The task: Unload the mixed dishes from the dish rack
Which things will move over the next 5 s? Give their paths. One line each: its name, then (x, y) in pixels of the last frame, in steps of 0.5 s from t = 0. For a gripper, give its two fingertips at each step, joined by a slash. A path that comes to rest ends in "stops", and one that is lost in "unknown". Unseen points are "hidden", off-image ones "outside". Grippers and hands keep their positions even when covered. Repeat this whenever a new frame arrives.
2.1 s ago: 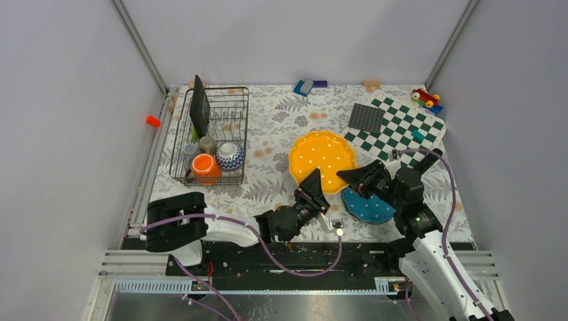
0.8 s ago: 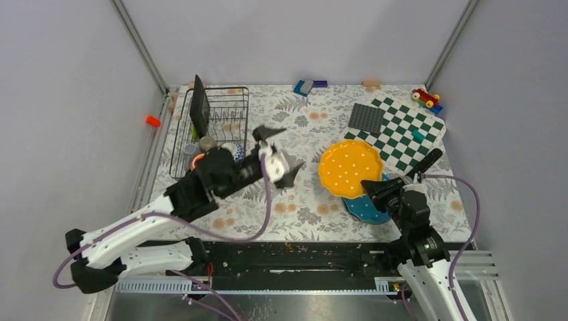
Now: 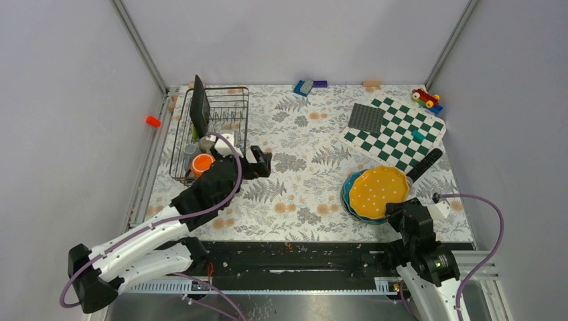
robot's left gripper: (244, 152)/(270, 153) (240, 157)/(266, 155) (238, 157)/(264, 155) (235, 157)/(261, 154) (213, 144)/(240, 136) (189, 104)/(214, 94) (190, 104)/(213, 96) (190, 103)/(213, 97) (183, 99)/(207, 91) (197, 107)/(215, 101) (202, 110)/(214, 106)
robot's right gripper: (389, 204)/(392, 208) (387, 204)/(393, 211) (386, 204)/(393, 213) (381, 200)/(396, 218) (390, 190)/(407, 209) (369, 189)/(390, 199) (364, 190)/(385, 198) stops

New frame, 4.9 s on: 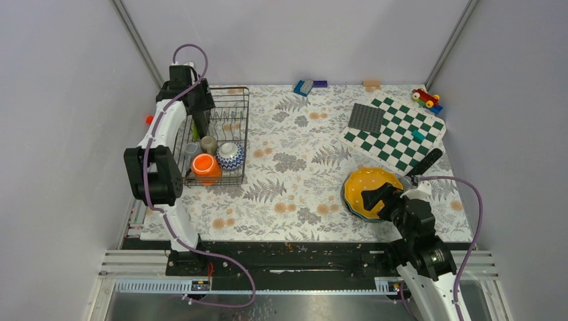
black square floral plate: (200, 107) (201, 107) (203, 108) (203, 108) (202, 109) (190, 95) (202, 90) (260, 110) (311, 149) (324, 147) (328, 152)
orange mug: (205, 168) (207, 168) (209, 168) (215, 171) (216, 174) (216, 174) (216, 174) hidden (216, 174) stops
small grey-blue cup: (192, 152) (193, 152) (194, 152) (206, 152) stops
robot's left gripper: (201, 110)/(214, 106) (203, 109)/(211, 107) (204, 105)/(206, 105) (206, 106)/(208, 106) (204, 105)/(206, 105) (193, 85)/(195, 84) (199, 88)/(202, 88) (265, 119)/(267, 121) (307, 166)/(307, 167) (318, 165)/(318, 167) (324, 162)/(323, 173)
robot's right gripper: (363, 191)/(383, 199) (363, 191)/(383, 198) (363, 191)/(383, 198) (363, 191)/(383, 198) (363, 191)/(383, 198) (363, 191)/(383, 198) (363, 191)/(384, 198) (362, 188)/(381, 196) (349, 172)/(359, 181) (345, 163)/(352, 174) (347, 168)/(348, 169)

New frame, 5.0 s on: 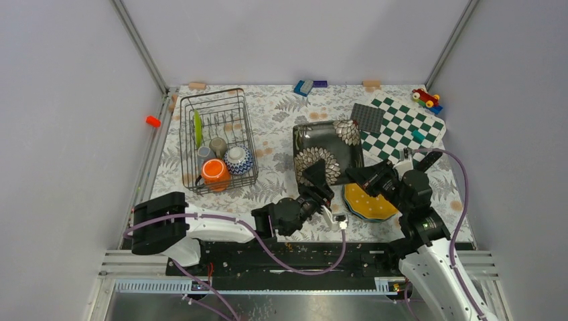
black square floral plate: (328, 153) (343, 159) (357, 165) (370, 191) (373, 187) (374, 185) (372, 183) (371, 183) stops
robot's left gripper: (325, 160)/(324, 173) (328, 160)/(327, 187) (260, 108)/(290, 125) (229, 158)/(256, 156) (233, 160)/(259, 158) (232, 160)/(259, 158) (232, 160)/(259, 158) (231, 160)/(257, 157) stops
robot's right gripper: (347, 169)/(348, 170) (356, 171)/(357, 172) (372, 182)/(373, 183) (386, 207)/(387, 208) (387, 203)/(389, 205) (388, 201)/(389, 203) (386, 199)/(388, 201) (385, 197)/(387, 200) (386, 199)/(391, 205) (383, 202)/(392, 212) (385, 199)/(401, 217)

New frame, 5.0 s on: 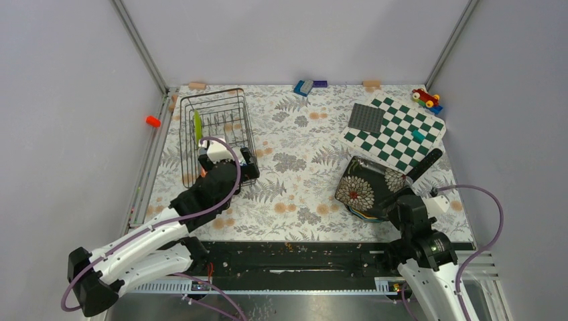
orange mug: (216, 174) (216, 174) (216, 174) (216, 174) hidden (216, 174) (216, 174) (216, 174) (216, 174) (220, 173) (231, 169)
blue and white patterned bowl: (239, 160) (239, 160) hidden hidden hidden (239, 160) (239, 160) (239, 160) (239, 160) (242, 158) (249, 153)
small grey-blue cup: hidden (205, 155) (205, 155) (205, 155) (205, 155) (205, 155) hidden (205, 155) (205, 155) (208, 155) (217, 154)
robot's left gripper: (227, 161)/(254, 157) (229, 159)/(256, 154) (242, 137)/(269, 132) (248, 127)/(275, 121) (251, 127)/(277, 120) (245, 127)/(270, 120) (209, 132)/(234, 120) (191, 139)/(215, 127) (192, 129)/(209, 122) (202, 124)/(203, 124) (203, 117)/(205, 117)
robot's right gripper: (385, 198)/(401, 217) (389, 197)/(407, 217) (395, 190)/(415, 210) (392, 188)/(413, 206) (388, 185)/(409, 201) (380, 181)/(402, 194) (366, 172)/(388, 181) (368, 177)/(389, 184) stops

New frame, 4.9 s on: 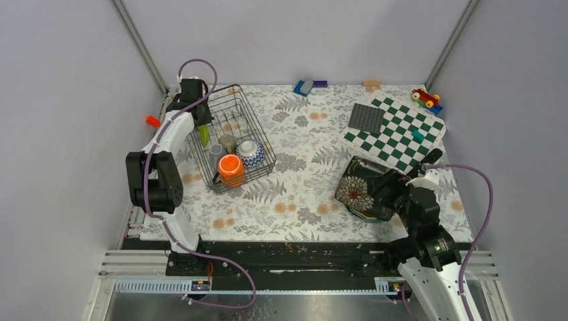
lime green plate: (202, 128) (212, 110) (284, 121) (311, 174) (321, 174) (331, 169) (369, 172) (377, 185) stops
robot's left gripper: (204, 121)/(205, 120) (200, 95)/(202, 95) (284, 140)/(285, 142) (307, 191)/(307, 193) (318, 186)/(317, 188) (324, 165)/(321, 191) (283, 146)/(305, 169) (225, 148)/(253, 145) (208, 163)/(233, 152) (213, 162)/(239, 158) (217, 163)/(242, 164)
robot's right gripper: (368, 177)/(389, 186) (368, 178)/(389, 188) (355, 177)/(372, 186) (339, 172)/(347, 184) (339, 178)/(340, 180) (345, 177)/(345, 177) (387, 184)/(387, 184) (390, 198)/(391, 199) (390, 197)/(398, 206) (389, 193)/(406, 213) (389, 193)/(406, 212)

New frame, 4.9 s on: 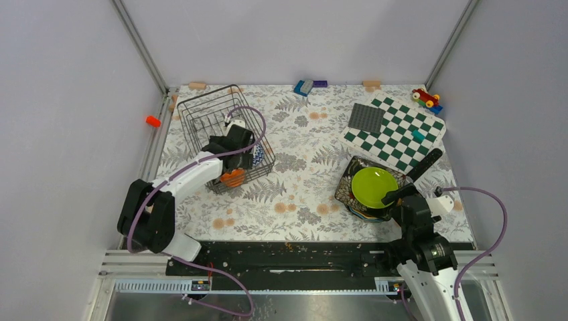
orange mug: (231, 169) (231, 169) (231, 171) (231, 174) (231, 172) (228, 172) (225, 169) (225, 164) (237, 160) (258, 158) (261, 162)
robot's left gripper: (217, 161)/(242, 162) (218, 164)/(243, 166) (219, 167)/(243, 167) (220, 170)/(243, 169) (216, 167)/(240, 164) (212, 167)/(236, 163) (208, 164)/(232, 158) (205, 162)/(229, 154) (215, 153)/(236, 145) (254, 153)/(264, 146) (263, 156)/(267, 151)
robot's right gripper: (389, 193)/(407, 212) (390, 192)/(407, 212) (388, 193)/(405, 212) (388, 193)/(405, 212) (388, 193)/(405, 212) (389, 192)/(405, 211) (387, 189)/(404, 206) (370, 178)/(387, 189) (340, 168)/(351, 167) (292, 182)/(298, 166) (267, 181)/(271, 167)

